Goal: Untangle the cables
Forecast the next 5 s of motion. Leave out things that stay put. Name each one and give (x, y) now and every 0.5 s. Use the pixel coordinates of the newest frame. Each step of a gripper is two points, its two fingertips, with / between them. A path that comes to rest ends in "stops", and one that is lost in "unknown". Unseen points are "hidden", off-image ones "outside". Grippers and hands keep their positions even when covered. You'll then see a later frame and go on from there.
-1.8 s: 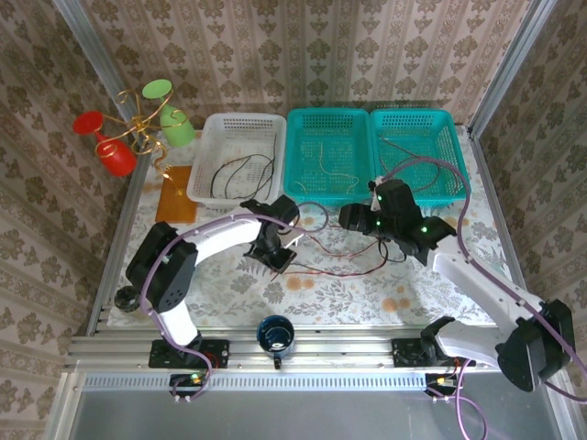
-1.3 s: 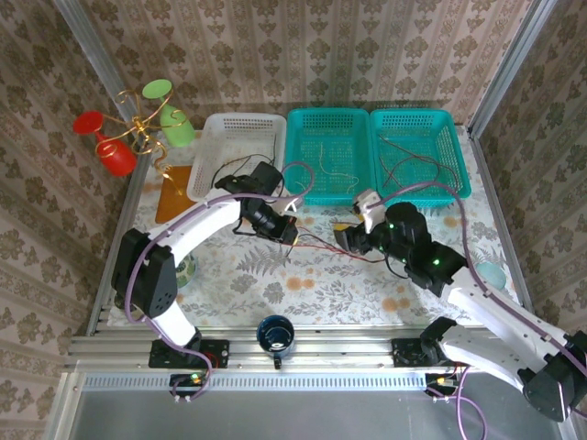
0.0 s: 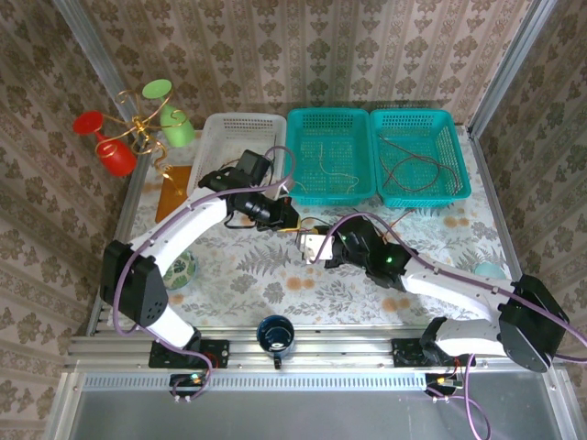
black cable: (339, 235) (339, 233) (339, 233) (337, 229) (331, 206) (315, 179) (294, 173) (274, 167) (241, 170) (220, 182) (239, 189)
red cable: (348, 247) (348, 244) (348, 244) (352, 241) (356, 228) (346, 191) (363, 182) (380, 173) (420, 180) (466, 196) (458, 184)
red cable: (336, 235) (336, 235) (336, 235) (335, 234) (332, 232) (327, 221) (327, 223) stops
white cable: (332, 238) (332, 238) (332, 238) (331, 237) (327, 234) (323, 223) (323, 225) stops
robot's left gripper: (299, 227)/(299, 227) (299, 226)/(299, 226) (299, 226)/(300, 226) (298, 223)/(298, 223) (293, 191)/(293, 191) (267, 160)/(267, 160) (230, 147)/(230, 147) (185, 154)/(185, 154) (156, 165)/(156, 165) (147, 175)/(147, 175) (193, 186)/(193, 186)
robot's right gripper: (312, 240)/(313, 232) (311, 235)/(312, 226) (308, 234)/(310, 224) (311, 226)/(311, 225) (339, 192)/(340, 191) (367, 158)/(368, 158) (404, 140)/(405, 140) (448, 137)/(450, 137) (493, 145)/(495, 146) (515, 156)/(516, 157) (523, 96)/(525, 97)

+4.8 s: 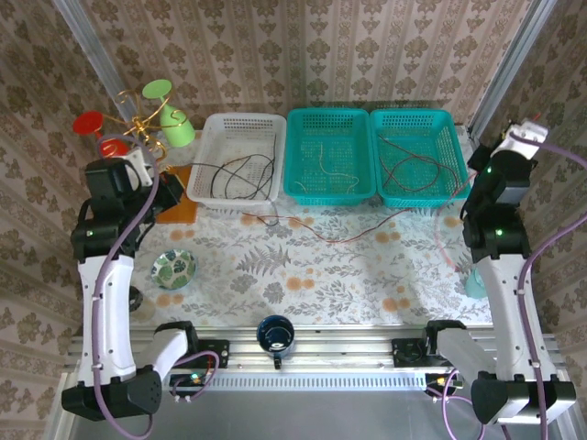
black cable: (236, 187) (245, 192) (254, 197) (259, 199) (260, 199) (259, 198) (255, 187) (247, 160) (240, 127) (238, 122) (248, 162)
red cable: (467, 192) (445, 172) (423, 151) (413, 156) (410, 173) stops
robot's left gripper: (178, 183)/(179, 183) (203, 190)/(203, 190) (210, 192)/(210, 192) (215, 192)/(215, 192) (216, 193)/(216, 192) (216, 193)/(217, 193) (213, 183)/(214, 183) (205, 135)/(205, 135) (184, 81)/(185, 81) (201, 94)/(202, 94) (240, 164)/(240, 164)
robot's right gripper: (511, 136)/(512, 137) (509, 47)/(511, 47) (475, 37)/(476, 38) (432, 115)/(433, 115) (419, 170)/(420, 170) (414, 166)/(431, 170) (420, 136)/(453, 145) (418, 140)/(452, 149) (413, 148)/(447, 157) stops

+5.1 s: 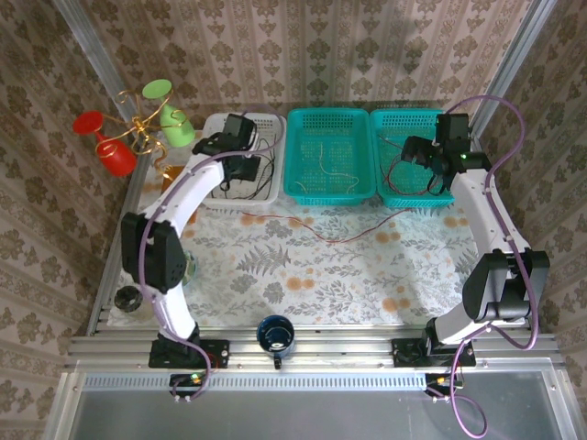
red cable: (327, 226) (327, 226) (327, 226) (327, 226) (327, 226) (327, 226) (327, 227) (328, 223) (329, 218) (329, 213) (329, 212)
white cable: (323, 228) (323, 228) (323, 228) (323, 228) (323, 228) (323, 228) (324, 229) (324, 225) (324, 221) (325, 216) (325, 215)
robot's left gripper: (244, 170)/(244, 170) (253, 192)/(253, 192) (243, 171)/(260, 175) (288, 178)/(305, 189) (338, 232)/(349, 244) (346, 238)/(355, 248) (350, 239)/(356, 246) (349, 253)/(350, 253) (345, 233)/(345, 233) (341, 217)/(341, 217) (342, 216)/(342, 216)
robot's right gripper: (412, 149)/(447, 158) (412, 151)/(446, 160) (409, 182)/(441, 196) (407, 202)/(438, 220) (424, 197)/(454, 216) (426, 196)/(456, 216) (425, 196)/(455, 216) (424, 192)/(452, 213) (419, 180)/(441, 204) (405, 157)/(416, 180) (381, 160)/(389, 179)

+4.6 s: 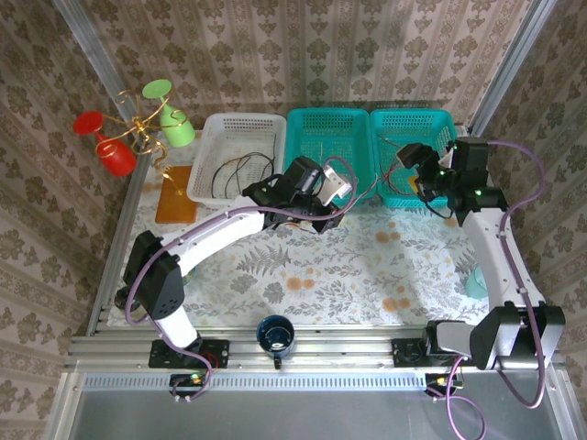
red cable: (329, 212) (329, 212) (329, 211) (329, 211) (329, 211) (329, 211) (329, 211) (329, 211) (348, 188) (367, 166) (373, 150)
white cable: (325, 215) (325, 215) (324, 216) (323, 217) (323, 217) (323, 217) (323, 217) (323, 217) (326, 191) (330, 165) (303, 150)
robot's left gripper: (342, 218)/(342, 218) (342, 216)/(342, 217) (334, 214)/(343, 221) (344, 192)/(355, 199) (365, 184)/(372, 188) (360, 185)/(372, 191) (362, 181)/(377, 188) (368, 184)/(369, 185) (357, 180)/(357, 180) (317, 134)/(318, 134) (240, 125)/(240, 125)
robot's right gripper: (399, 155)/(409, 178) (380, 161)/(387, 179) (381, 166)/(381, 167) (376, 164)/(376, 165) (376, 165)/(377, 166) (377, 165)/(378, 165) (378, 164)/(378, 165) (378, 164)/(378, 165) (387, 165)/(387, 166) (416, 144)/(416, 144) (457, 123)/(458, 124)

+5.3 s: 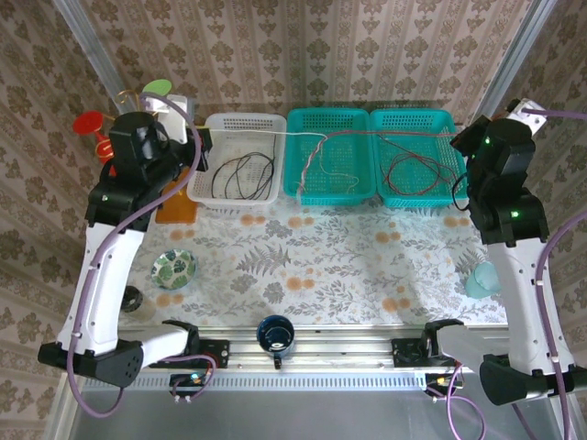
red cable: (371, 143) (385, 152) (398, 160) (408, 169) (410, 183) (428, 207) (454, 227) (457, 202) (463, 130) (454, 101) (423, 145)
white cable: (275, 145) (267, 158) (259, 170) (251, 183) (244, 195) (205, 207) (164, 207) (199, 194) (243, 192) (267, 201) (277, 205)
robot's left gripper: (207, 131)/(207, 131) (183, 155)/(184, 155) (160, 174)/(161, 173) (152, 182)/(152, 182) (143, 193)/(143, 193) (129, 205)/(129, 205) (136, 203)/(136, 202) (199, 178)/(199, 178) (248, 179)/(249, 179) (272, 190)/(273, 190) (277, 193)/(277, 193)
robot's right gripper: (487, 120)/(488, 121) (520, 117)/(521, 118) (548, 123)/(549, 123) (577, 139)/(578, 140) (585, 153)/(585, 154) (585, 161)/outside (576, 161)/(577, 161) (545, 121)/(546, 122) (540, 38)/(541, 39) outside (452, 79)/(453, 80)

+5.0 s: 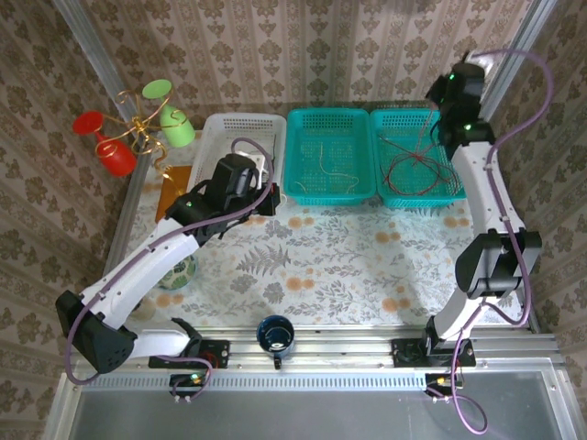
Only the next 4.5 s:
red cable: (423, 145) (411, 166) stops
white cable: (277, 205) (278, 205) (279, 206) (280, 207) (280, 201) (297, 184) (339, 150) (337, 120) (336, 131) (337, 163)
robot's left gripper: (277, 193)/(277, 193) (278, 194)/(279, 194) (280, 195)/(280, 195) (280, 196)/(280, 197) (277, 187)/(278, 187) (284, 158)/(284, 158) (319, 94)/(320, 95) (329, 46)/(330, 47) (309, 37)/(309, 37) (329, 143)/(329, 143)
robot's right gripper: (453, 77)/(454, 77) (437, 135)/(437, 135) (421, 163)/(421, 164) (409, 173)/(419, 177) (416, 148)/(442, 164) (419, 150)/(444, 171) (422, 162)/(446, 184) (423, 168)/(448, 191) stops

